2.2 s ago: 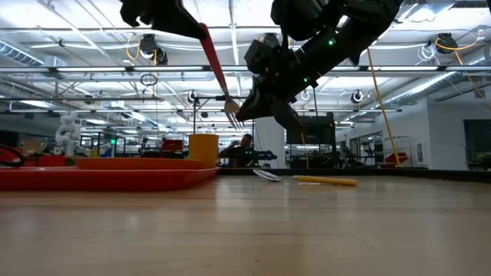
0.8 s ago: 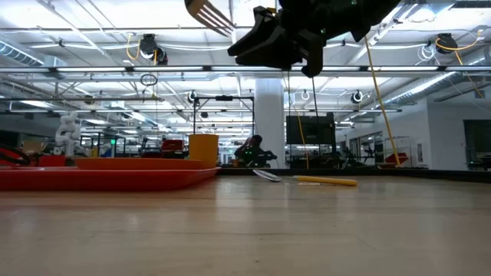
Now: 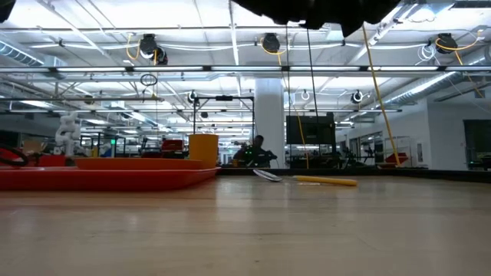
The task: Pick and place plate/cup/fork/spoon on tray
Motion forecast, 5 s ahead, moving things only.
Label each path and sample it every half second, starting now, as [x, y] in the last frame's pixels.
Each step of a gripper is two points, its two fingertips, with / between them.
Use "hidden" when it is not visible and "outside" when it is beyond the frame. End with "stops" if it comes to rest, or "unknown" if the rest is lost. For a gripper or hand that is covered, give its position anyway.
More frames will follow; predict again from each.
red-handled fork: hidden hidden hidden hidden hidden [172, 18] [151, 56] [103, 137] [104, 162] [112, 165] [117, 169]
robot's left gripper: outside outside outside outside outside [135, 12]/[127, 4] [128, 10]/outside [130, 14]/outside [134, 19]/[129, 6] stops
robot's right gripper: outside outside outside outside outside [225, 24]/[225, 24] [197, 46]/[197, 46] [157, 137]/[157, 137] [163, 154]/[163, 154] [170, 159]/[168, 157] [168, 163]/[163, 156]

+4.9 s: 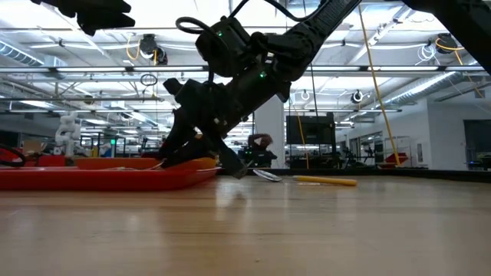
yellow-handled spoon: [305, 179] [305, 179] [305, 179] [305, 179] [305, 179] [305, 179] [305, 179] [306, 179] [306, 178] [282, 125] [246, 27]
robot's left gripper: [135, 22]/[130, 9] [135, 22]/[130, 9] [135, 22]/[130, 9] [135, 21]/[130, 9] [135, 14]/outside [151, 17]/[143, 4] [153, 24]/[142, 10] [153, 25]/[141, 12] [154, 21]/[143, 9] [160, 19]/[154, 9] [174, 23]/[169, 12]
robot's right gripper: [170, 163]/[166, 157] [166, 163]/[159, 151] [160, 155]/[153, 143] [166, 158]/[160, 148] [198, 108]/[194, 105] [249, 115]/[248, 115] [287, 145]/[287, 143] [298, 174]/[298, 169] [302, 180]/[302, 178] [284, 134]/[284, 134] [240, 18]/[240, 19]

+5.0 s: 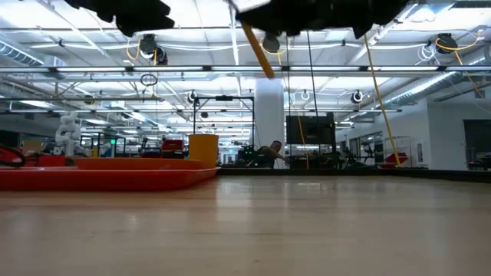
yellow-handled spoon: [246, 27] [249, 5] [241, 4] [240, 3] [230, 4] [198, 11] [185, 18] [178, 24] [177, 29] [177, 32] [174, 35]
robot's left gripper: [174, 23]/[169, 12] [216, 20]/[216, 2] [235, 25]/[236, 11] [244, 10]/outside [250, 17]/[249, 14] [201, 47]/[201, 47] [167, 65]/[167, 66] [157, 68]/[157, 69] [159, 63]/[159, 67] [168, 48]/[162, 48] [168, 55]/[156, 45]
robot's right gripper: [240, 18]/[240, 19] outside outside outside outside outside [217, 8]/[220, 9] outside outside outside [224, 1]/[224, 1]

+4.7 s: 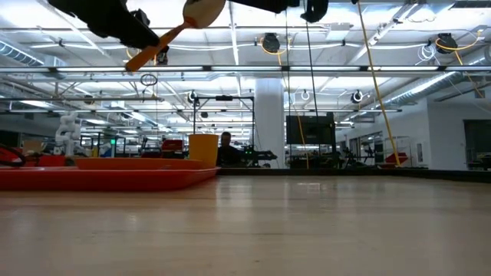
yellow-handled spoon: [176, 32] [171, 35] [159, 36] [140, 67] [90, 142] hidden hidden hidden hidden hidden hidden
robot's left gripper: [168, 49]/[158, 44] [163, 63]/[150, 52] [147, 67]/[143, 63] [131, 91]/[127, 88] [67, 161]/[61, 161] [67, 187]/[58, 189] [84, 148]/[65, 149] [114, 72]/[109, 71] [108, 72]/[108, 72] [108, 75]/[108, 75] [106, 57]/[106, 57]
robot's right gripper: outside [226, 5]/[226, 5] [231, 12]/[231, 12] [229, 8]/[226, 5] [225, 21]/[222, 18] [223, 17]/[221, 13] [228, 20]/[227, 20] [276, 51]/[276, 51] [320, 83]/[320, 83] [349, 103]/[349, 103] [359, 105]/[359, 105]

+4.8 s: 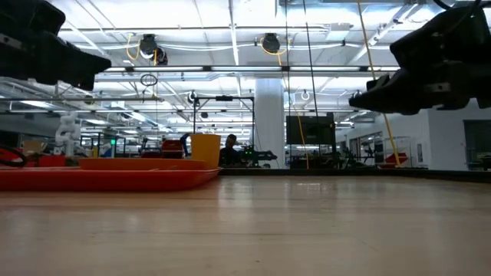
robot's left gripper: [107, 65]/[107, 65] [103, 54]/[103, 54] [106, 50]/[105, 50] [106, 48]/[105, 48] [104, 33]/[104, 33] [105, 51]/[105, 51] [114, 61]/[114, 61] stops
robot's right gripper: [354, 107]/[354, 107] [369, 98]/[369, 98] [385, 85]/[385, 85] [385, 75]/[385, 75] stops

